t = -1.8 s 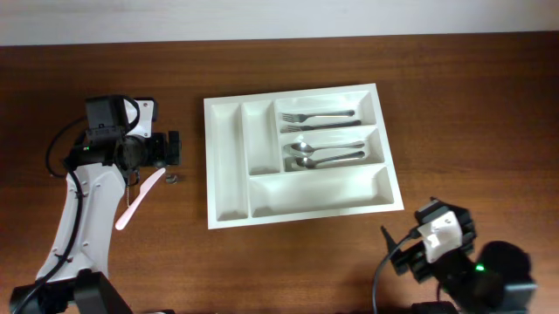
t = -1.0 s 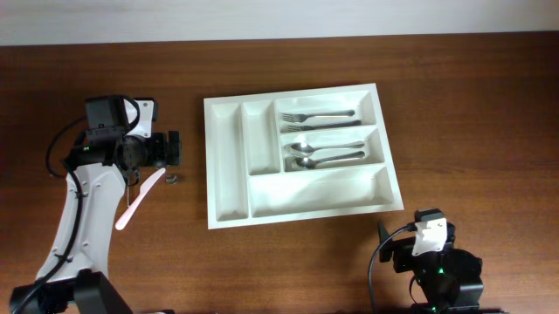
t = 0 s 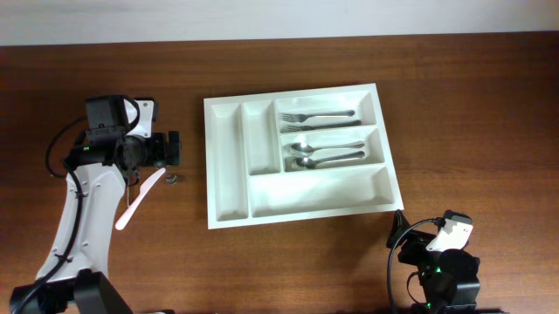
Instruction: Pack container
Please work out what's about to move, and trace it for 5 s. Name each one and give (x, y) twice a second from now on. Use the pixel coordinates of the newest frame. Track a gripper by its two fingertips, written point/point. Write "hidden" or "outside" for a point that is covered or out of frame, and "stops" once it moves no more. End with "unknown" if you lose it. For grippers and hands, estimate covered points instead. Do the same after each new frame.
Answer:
robot's left gripper: (137, 145)/(179, 145) (137, 145)/(179, 145) (137, 145)/(179, 145) (137, 145)/(179, 145) (137, 145)/(179, 145) (137, 145)/(179, 145) (137, 145)/(179, 145) (137, 145)/(179, 145) (142, 156)/(183, 155) (113, 184)/(153, 176) (102, 159)/(140, 151)

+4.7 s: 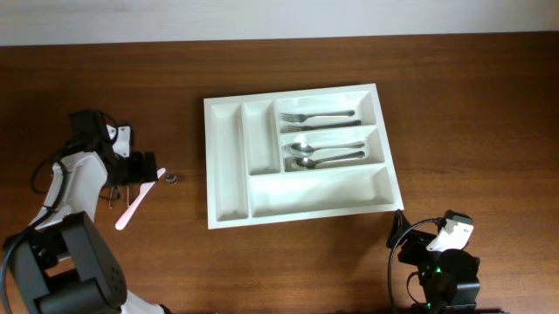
metal tongs: (123, 166) (123, 166) (124, 165) (125, 164) (127, 163) (130, 154) (134, 143) (137, 133) (204, 135) (218, 145) hidden
robot's left gripper: (113, 179)/(153, 172) (104, 155)/(140, 148) (105, 152)/(136, 147) (112, 152)/(129, 149) (119, 149)/(122, 148) (120, 155)/(131, 153) (123, 157)/(127, 156) (135, 120)/(140, 120) (203, 119)/(208, 120) (216, 138)/(221, 137) (272, 149)/(275, 152)

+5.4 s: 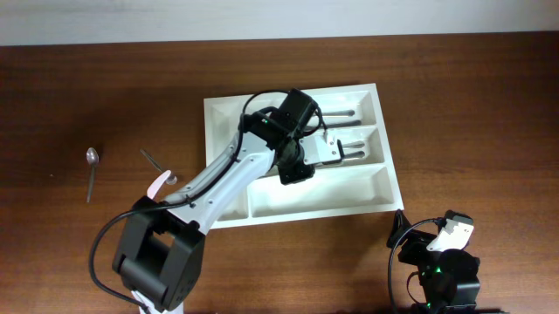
metal tongs: hidden (308, 182) (304, 194) stops
pink plastic knife: (148, 201) (148, 201) (148, 201) (148, 201) (148, 201) (148, 201) (148, 201) (148, 201) (147, 202) (143, 176) (155, 137)
robot's left gripper: (306, 164)/(307, 169) (320, 176)/(320, 181) (303, 168)/(309, 187) (181, 122)/(211, 140) (103, 153)/(134, 158) (120, 184)/(145, 188) (125, 194)/(146, 198) (137, 202)/(156, 208) (145, 206)/(146, 207) (141, 201)/(143, 202) (155, 136)/(158, 137)

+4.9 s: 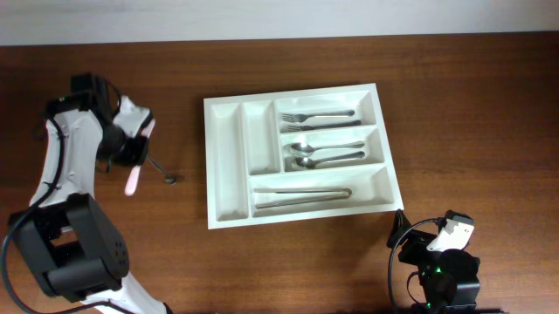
pink plastic knife: (140, 157) (200, 120) (255, 120) (257, 131) (258, 141) stops
robot's left gripper: (141, 157)/(144, 158) (222, 109)/(225, 109) (254, 126)/(257, 126) (239, 116)/(265, 113) (108, 114)/(148, 105) (66, 146)/(96, 135) (82, 157)/(107, 153) (79, 158)/(101, 154) (80, 158)/(100, 156) (89, 159)/(92, 159) (89, 169)/(89, 169)

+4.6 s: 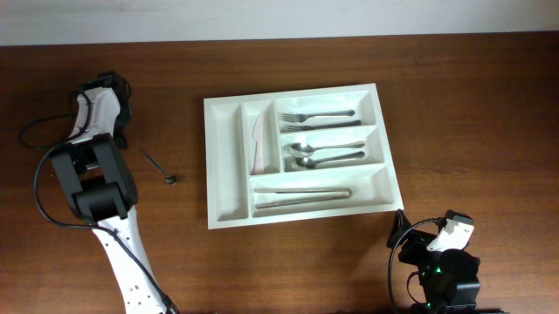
robot's left gripper: (89, 161)/(89, 161) (90, 158)/(90, 158) (150, 74)/(150, 74) (218, 95)/(218, 95) (230, 121)/(230, 121) (198, 108)/(232, 89) (119, 78)/(164, 66) (110, 81)/(156, 79) (33, 90)/(102, 87) (78, 151)/(131, 164) (132, 152)/(160, 172)

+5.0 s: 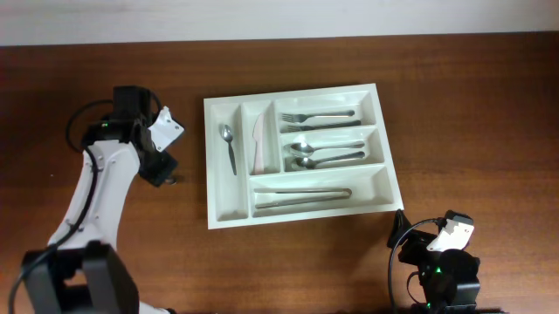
small metal teaspoon: (160, 167) hidden hidden (160, 167) (160, 167) (158, 166) (146, 132) hidden hidden hidden (231, 173)
robot's left gripper: (132, 152)/(160, 172) (156, 157)/(175, 177) (164, 170)/(183, 189) (163, 175)/(179, 191) (165, 177)/(178, 190) (172, 182)/(173, 183) (153, 167)/(153, 167) (191, 117)/(191, 117) (229, 155)/(229, 155) (231, 168)/(234, 172) (210, 156)/(228, 181)

